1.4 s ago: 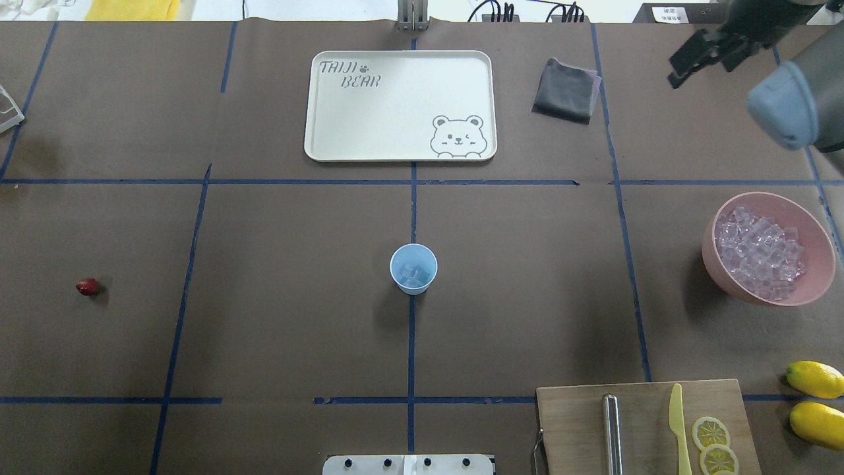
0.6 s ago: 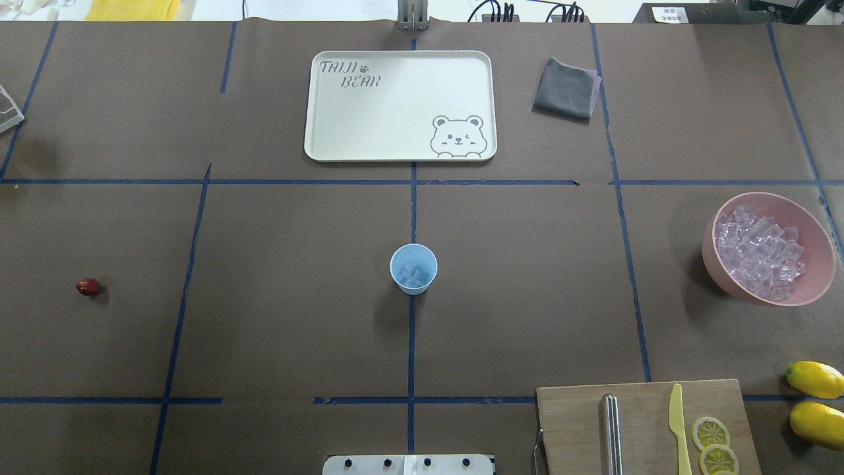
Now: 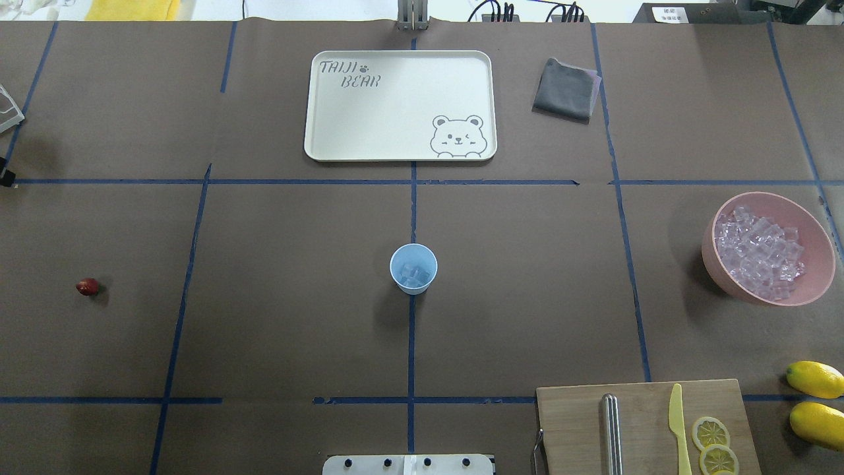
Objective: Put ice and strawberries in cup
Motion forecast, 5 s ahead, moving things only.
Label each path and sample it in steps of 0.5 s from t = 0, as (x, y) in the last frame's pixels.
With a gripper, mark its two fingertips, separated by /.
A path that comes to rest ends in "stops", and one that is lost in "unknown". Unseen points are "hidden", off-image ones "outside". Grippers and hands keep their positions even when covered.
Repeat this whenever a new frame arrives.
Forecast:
left gripper: outside outside outside (107, 271)/(69, 268) (108, 278)/(71, 275) (107, 284)/(75, 282) (102, 287)/(80, 286) (107, 270)/(86, 268) (112, 250)/(91, 248) (142, 239)/(121, 236) (211, 243)/(190, 241)

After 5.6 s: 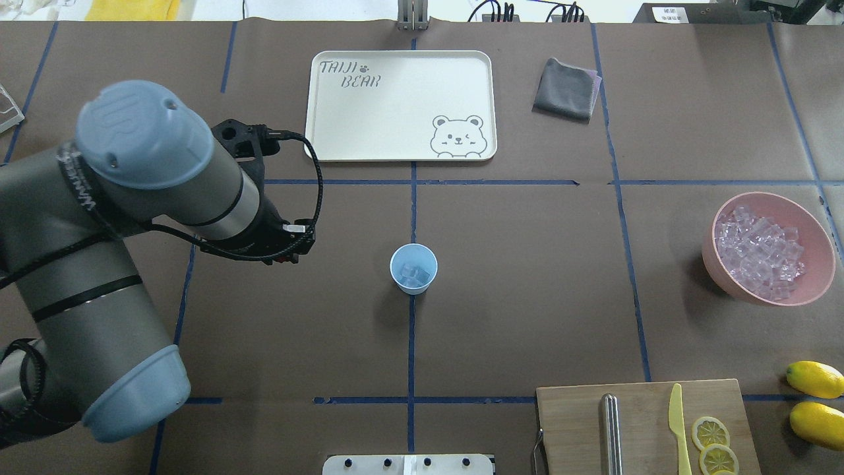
left gripper: (287, 248)/(266, 245) (372, 254)/(351, 253) (412, 262)/(391, 263) (421, 267)/(396, 270) (425, 256)/(379, 260) (339, 233)/(290, 230) (147, 209)/(101, 196) outside outside outside outside

